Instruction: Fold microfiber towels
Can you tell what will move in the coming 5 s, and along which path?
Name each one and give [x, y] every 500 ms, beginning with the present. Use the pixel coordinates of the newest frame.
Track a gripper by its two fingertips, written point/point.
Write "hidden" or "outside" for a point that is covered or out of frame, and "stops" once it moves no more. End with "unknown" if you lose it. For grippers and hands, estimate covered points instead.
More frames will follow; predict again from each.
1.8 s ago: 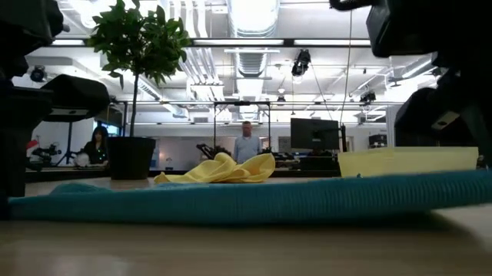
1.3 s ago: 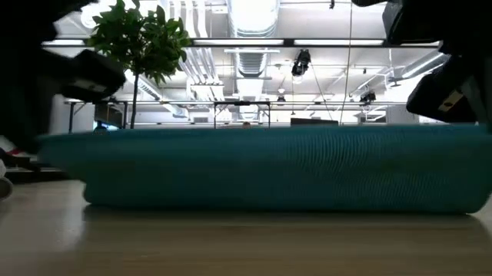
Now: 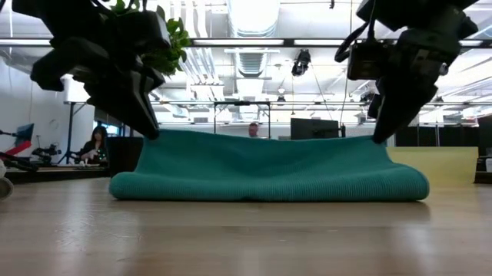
teal microfiber towel: [268, 170] [265, 170] [264, 172] [264, 180] [264, 187] [264, 187] [264, 188] [264, 189] [265, 189] [255, 196] [246, 202]
robot's left gripper: [160, 121]/[160, 121] [167, 121]/[167, 121] [169, 132]/[169, 132] [172, 133]/[172, 133] [183, 124]/[184, 126] [175, 148]/[174, 148] [159, 177]/[159, 177] [169, 134]/[169, 134] [185, 162]/[185, 162] [168, 172]/[168, 172] [155, 182]/[155, 182]
robot's right gripper: [374, 142]/[374, 142] [364, 145]/[364, 145] [361, 151]/[361, 151] [352, 150]/[352, 150] [352, 145]/[354, 150] [360, 149]/[360, 153] [362, 194]/[362, 194] [360, 176]/[360, 176] [337, 142]/[337, 142] [352, 182]/[353, 182] [344, 154]/[344, 154]

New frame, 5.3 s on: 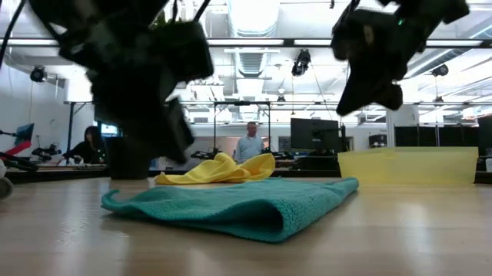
robot's left gripper: [196, 130]/[196, 130] [266, 129]/[266, 129] [302, 169]/[302, 169] [280, 175]/[280, 175] [237, 151]/[237, 151] [196, 111]/[196, 111] [132, 120]/[132, 120] [149, 127]/[125, 133] [167, 188]/[140, 201] [134, 249]/[124, 253] [130, 247]/[130, 247]
robot's right gripper: [339, 112]/[339, 112] [348, 99]/[348, 99] [355, 107]/[355, 107] [363, 113]/[363, 113] [361, 113]/[361, 113] [320, 49]/[320, 49] [344, 89]/[338, 100] [323, 66]/[317, 82] [325, 72]/[322, 84] [325, 72]/[321, 84] [321, 84]/[309, 96]

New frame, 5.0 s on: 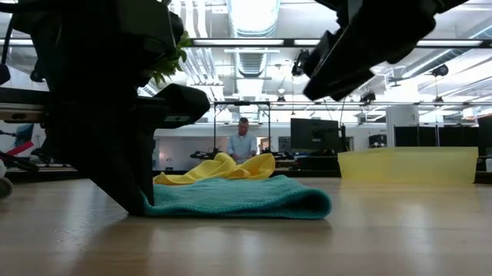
teal microfiber towel: [234, 199] [237, 191] [241, 183] [244, 176] [255, 167] [265, 158] [276, 149] [272, 164] [266, 169] [268, 172] [266, 173]
robot's left gripper: [130, 247]/[130, 247] [146, 217]/[146, 217] [151, 212]/[151, 212] [155, 152]/[155, 152] [134, 85]/[134, 85] [175, 81]/[175, 81] [207, 92]/[207, 92] [211, 122]/[211, 122] [221, 127]/[221, 127] [224, 135]/[224, 135] [224, 146]/[224, 146]
robot's right gripper: [321, 84]/[309, 96] [325, 167]/[289, 159] [333, 218]/[314, 211] [333, 155]/[332, 155] [370, 94]/[369, 94] [354, 60]/[354, 60] [330, 100]/[330, 100] [315, 128]/[315, 128] [312, 143]/[312, 143] [308, 149]/[308, 149] [305, 152]/[305, 152]

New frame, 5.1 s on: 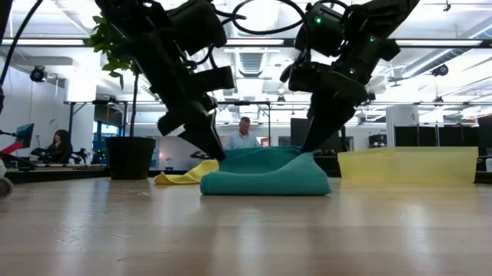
teal microfiber towel: [265, 173] [259, 179] [257, 182] [257, 182] [257, 182] [257, 182] [257, 182] [258, 182] [266, 182] [276, 161] [276, 129]
robot's left gripper: [224, 146]/[224, 146] [223, 135]/[223, 138] [223, 138]/[226, 139] [205, 125]/[205, 122] [163, 85]/[159, 77] [104, 89]/[96, 77] [110, 88]/[103, 76] [113, 85]/[107, 73] [116, 84]/[111, 72] [133, 86]/[127, 77] [169, 87]/[167, 82]
robot's right gripper: [305, 153]/[305, 153] [296, 147]/[297, 150] [299, 144]/[301, 148] [315, 121]/[314, 127] [308, 101]/[303, 115] [310, 127]/[289, 122] [324, 160]/[302, 151] [315, 205]/[297, 194] [314, 203]/[312, 202] [305, 123]/[304, 124] [289, 64]/[288, 65]

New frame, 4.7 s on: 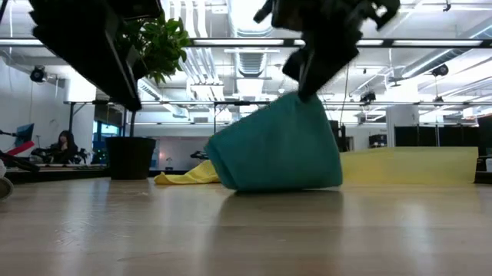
teal microfiber towel: [278, 147] [280, 120] [307, 113] [331, 128] [322, 138] [342, 150] [354, 150] [364, 153] [378, 157] [387, 160] [395, 163]
robot's left gripper: [145, 89]/[140, 81] [174, 85]/[172, 81] [175, 86]/[172, 81] [188, 87]/[187, 84] [187, 90]/[187, 87] [188, 90]/[188, 88] [190, 91]/[190, 88] [190, 91]/[190, 89] [194, 90]/[195, 88] [196, 87]/[197, 84] [200, 85]/[201, 81]
robot's right gripper: [301, 96]/[300, 96] [296, 59]/[296, 60] [318, 61]/[318, 61] [332, 91]/[333, 91] [331, 111]/[331, 111] [355, 124]/[356, 124] [380, 134]/[380, 134] [396, 141]/[396, 141] [407, 145]/[408, 145] [410, 153]/[410, 153] [418, 154]/[418, 154]

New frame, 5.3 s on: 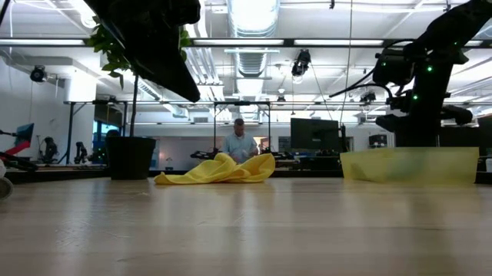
robot's left gripper: [200, 85]/[201, 81] [204, 82]/[205, 78] [214, 77]/[216, 73] [216, 76]/[219, 72] [215, 76]/[217, 72] [216, 75]/[218, 71] [220, 69]/[223, 65] stops
robot's right gripper: [413, 155]/[414, 154] [403, 144]/[412, 144] [375, 154]/[377, 155] [373, 177]/[373, 177] [372, 158]/[372, 158] [384, 170]/[384, 170] [383, 174]/[383, 174] [376, 169]/[376, 169] [374, 178]/[374, 178] [370, 171]/[370, 171] [335, 123]/[335, 123]

